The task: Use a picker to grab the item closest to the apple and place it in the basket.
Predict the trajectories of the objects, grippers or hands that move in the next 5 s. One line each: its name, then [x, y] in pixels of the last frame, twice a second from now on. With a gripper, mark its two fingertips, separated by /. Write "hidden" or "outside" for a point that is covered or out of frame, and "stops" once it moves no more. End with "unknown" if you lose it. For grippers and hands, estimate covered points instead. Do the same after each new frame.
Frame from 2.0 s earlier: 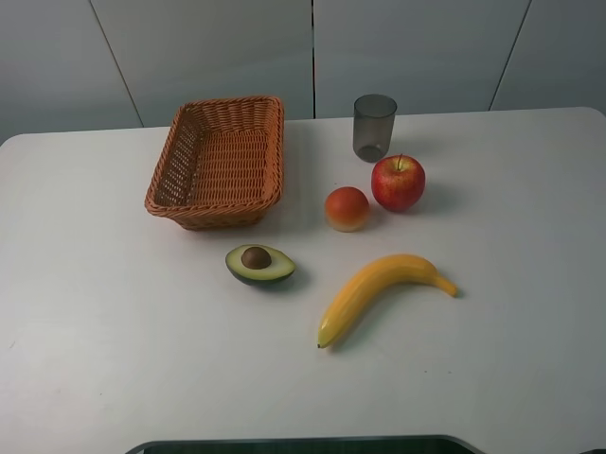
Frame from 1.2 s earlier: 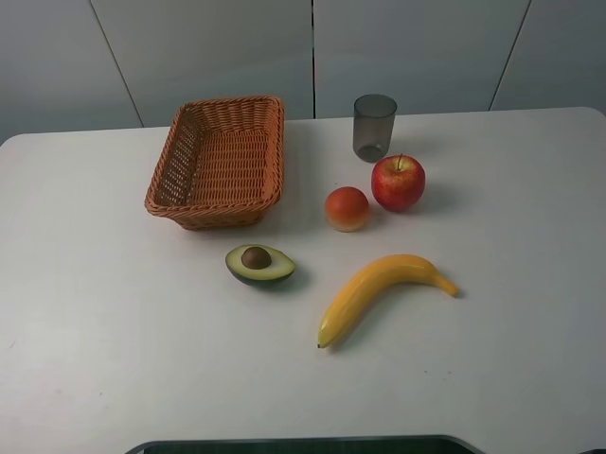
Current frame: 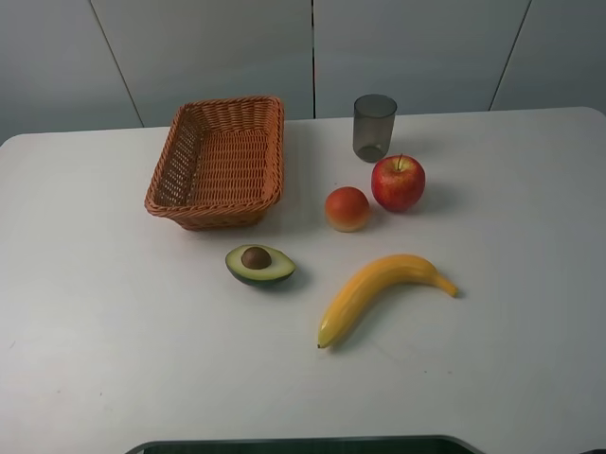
black robot gripper: outside [542, 205]/[532, 183] [434, 204]/[420, 188] [364, 199]/[354, 185] [323, 201]/[323, 179] [337, 213]/[337, 182] [341, 222]/[342, 187] [343, 225]/[344, 190] [344, 235]/[346, 197] [346, 237]/[347, 203] [347, 232]/[347, 205]

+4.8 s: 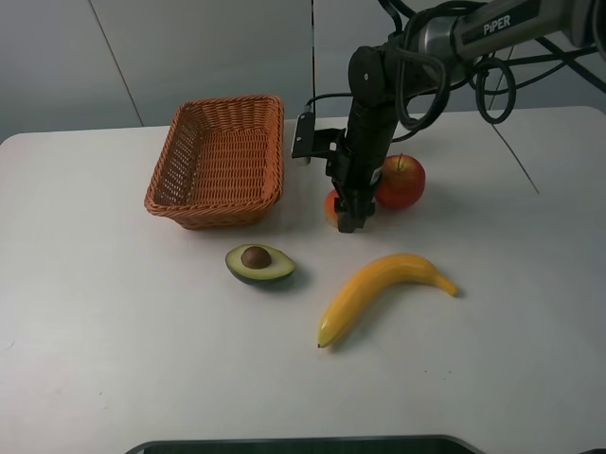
small orange-red peach: [347, 209] [347, 209] [347, 206] [339, 180] [287, 138] [237, 116] [222, 134] [223, 159] [223, 166] stops
black robot gripper: [347, 232]/[347, 205] [347, 232]/[347, 205] [347, 230]/[348, 203] [332, 205]/[347, 177] [264, 162]/[303, 138] [216, 133]/[259, 121] [205, 146]/[244, 138] [206, 166]/[244, 158] [261, 155]/[309, 147] [338, 135]/[400, 126] [415, 114]/[490, 105]

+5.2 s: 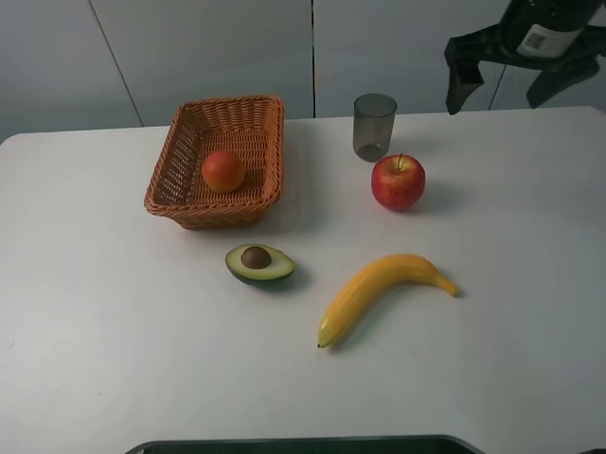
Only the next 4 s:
black robot gripper: [453, 113]/[532, 107] [581, 128]/[603, 126] outside outside outside outside outside outside outside

